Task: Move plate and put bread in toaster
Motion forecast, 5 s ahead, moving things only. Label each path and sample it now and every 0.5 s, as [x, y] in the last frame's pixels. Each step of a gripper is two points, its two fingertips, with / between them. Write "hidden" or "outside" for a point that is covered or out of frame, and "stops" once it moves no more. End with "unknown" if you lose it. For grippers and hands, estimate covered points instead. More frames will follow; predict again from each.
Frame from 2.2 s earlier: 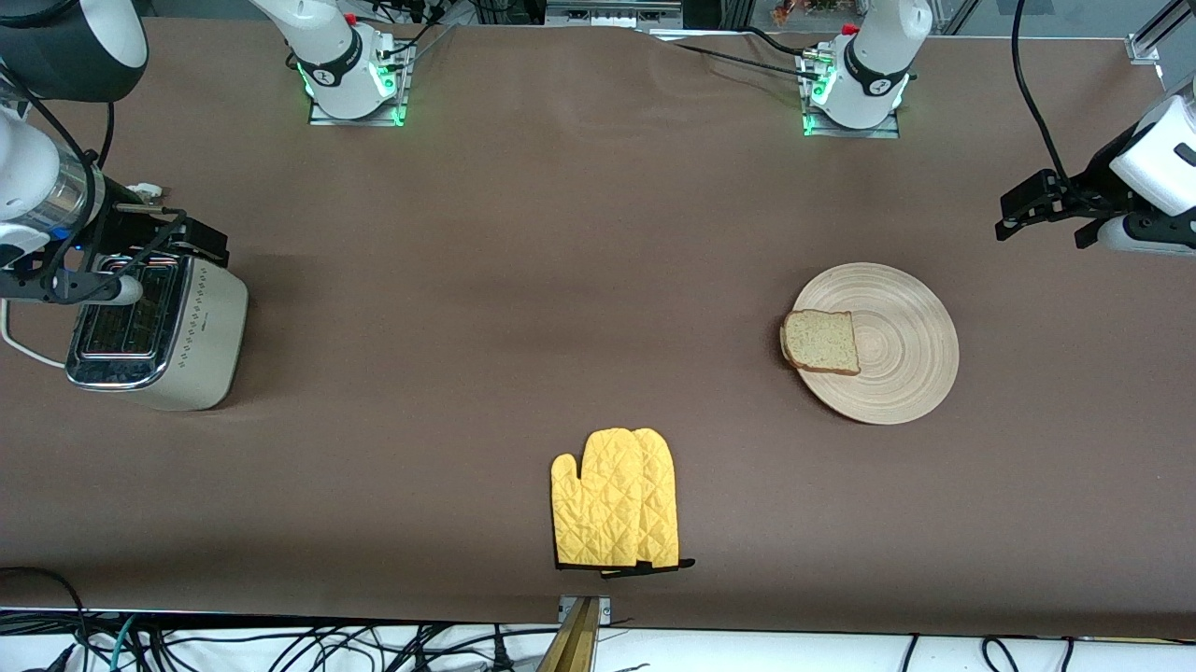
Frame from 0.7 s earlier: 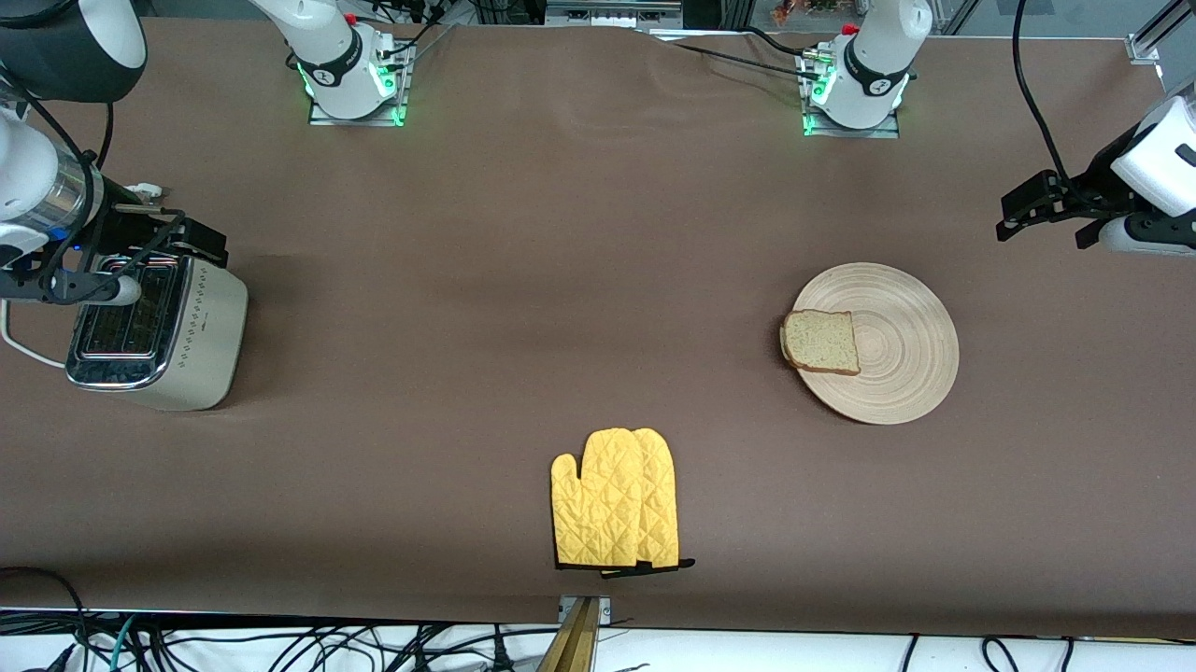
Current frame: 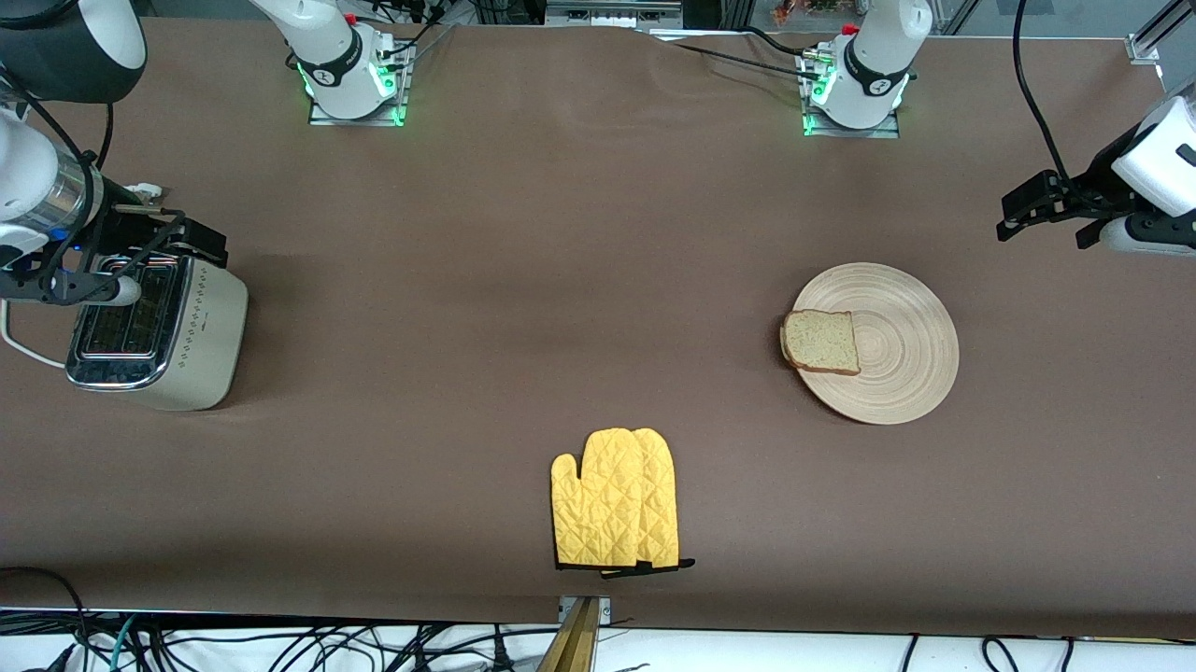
round wooden plate: [873, 343] [873, 343] [873, 343] [873, 343] [873, 343] [873, 343] [873, 343] [873, 343] [864, 346] [852, 350] [806, 352]
slice of bread: [820, 342] [820, 342] [820, 342] [820, 342] [820, 342] [820, 342] [820, 342] [820, 342] [811, 345] [797, 351] [750, 353]
robot's left gripper: [1002, 233]/[1075, 239] [1002, 233]/[1075, 239] [1000, 236]/[1072, 242] [1000, 238]/[1073, 244] [1000, 238]/[1072, 244] [1001, 250]/[1066, 252] [984, 316]/[1023, 314] [970, 339]/[988, 340] [942, 343]/[949, 350] [934, 347]/[935, 349] [881, 358]/[881, 359]

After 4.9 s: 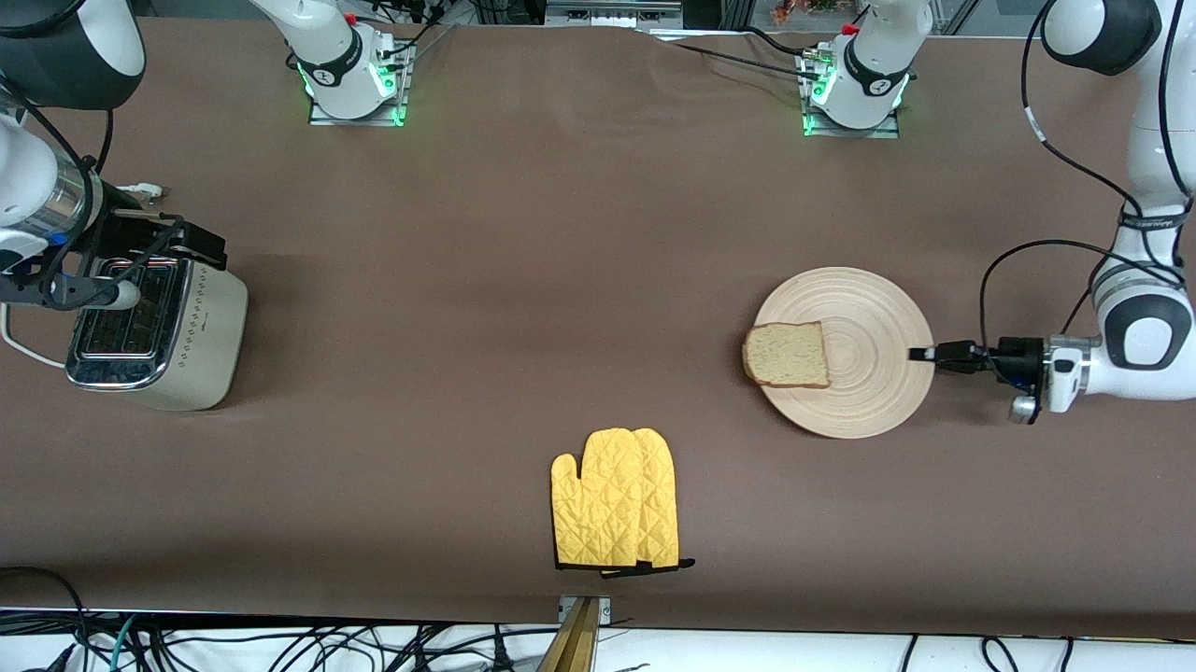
round wooden plate: [843, 353] [704, 351] [625, 348] [609, 351] stops
slice of bread: [787, 355] [648, 349] [574, 342] [570, 353] stops
robot's left gripper: [908, 354]/[908, 355] [775, 360]/[776, 361] [683, 359]/[684, 361] [693, 357]/[700, 372] [770, 348]/[802, 374] [866, 316]/[924, 344] [978, 233]/[1058, 245] [999, 238]/[1075, 245] [995, 253]/[1069, 260] [986, 261]/[1059, 269] [986, 261]/[1058, 269]
robot's right gripper: [152, 261]/[221, 264] [169, 273]/[236, 276] [172, 275]/[238, 279] [246, 294]/[301, 295] [368, 318]/[417, 315] [480, 338]/[529, 340] [499, 353]/[547, 354] [511, 357]/[559, 357] [519, 357]/[567, 355] stops

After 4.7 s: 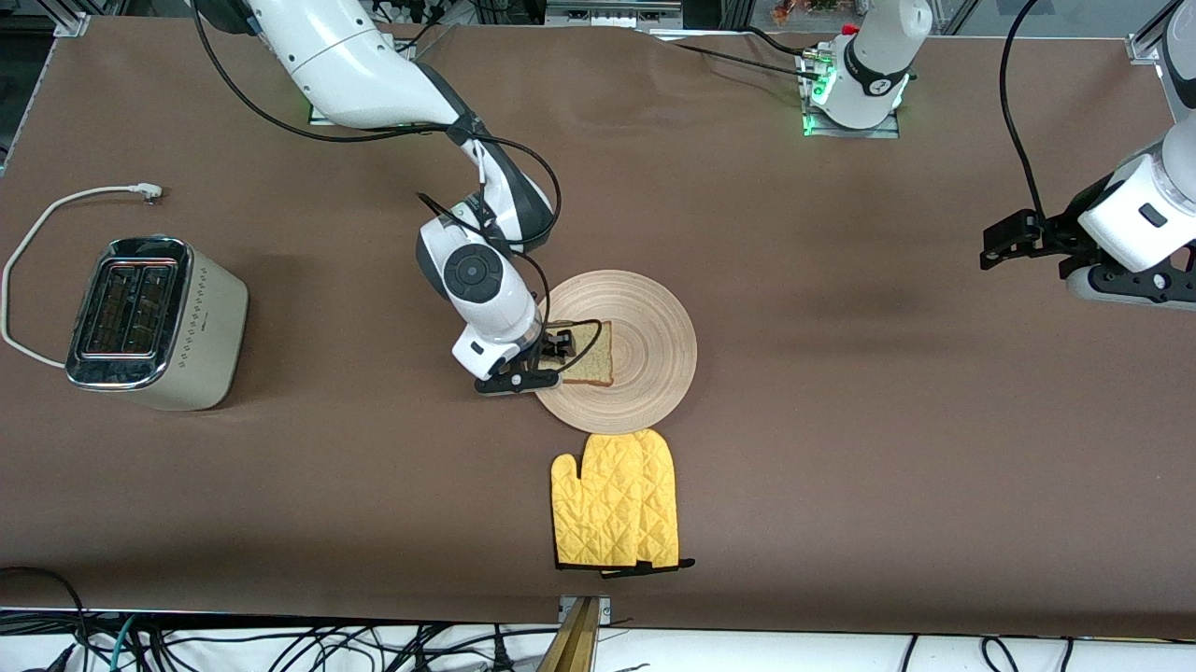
slice of bread: [570, 353] [570, 353] [571, 353] [575, 353] [579, 353] [570, 351] [532, 346] [310, 327] [142, 311] [111, 318] [114, 324]
robot's right gripper: [519, 364]/[562, 360] [525, 360]/[567, 354] [526, 358]/[569, 352] [530, 359]/[564, 354] [546, 358]/[548, 357] [546, 359]/[549, 358] [500, 343]/[503, 343] [273, 320]/[276, 320] [71, 296]/[75, 296] [45, 318]/[50, 318] [44, 315]/[48, 315]

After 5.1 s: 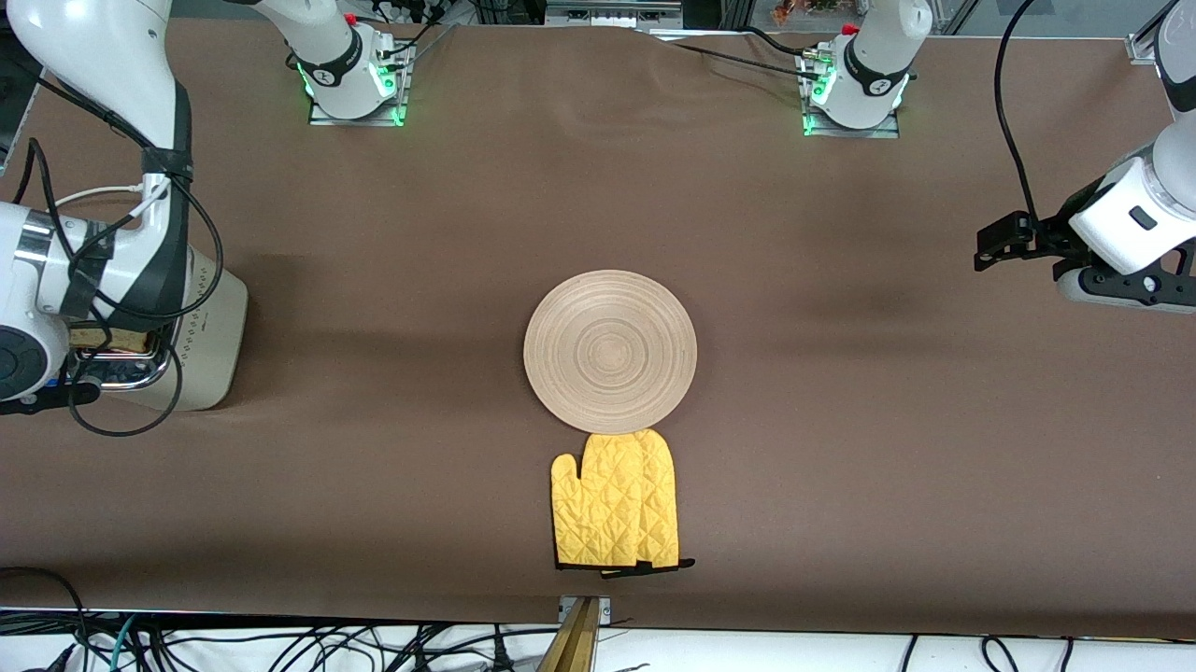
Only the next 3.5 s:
slice of bread: [114, 325] [118, 327] [123, 328] hidden hidden hidden [142, 306] [142, 306]
robot's right gripper: [35, 311]/[40, 311] [45, 306]/[49, 306] [64, 318]/[68, 318] [82, 329]/[85, 329] [96, 334]/[125, 336] [64, 325]/[147, 325] [143, 326]/[214, 323] [182, 338]/[251, 327]

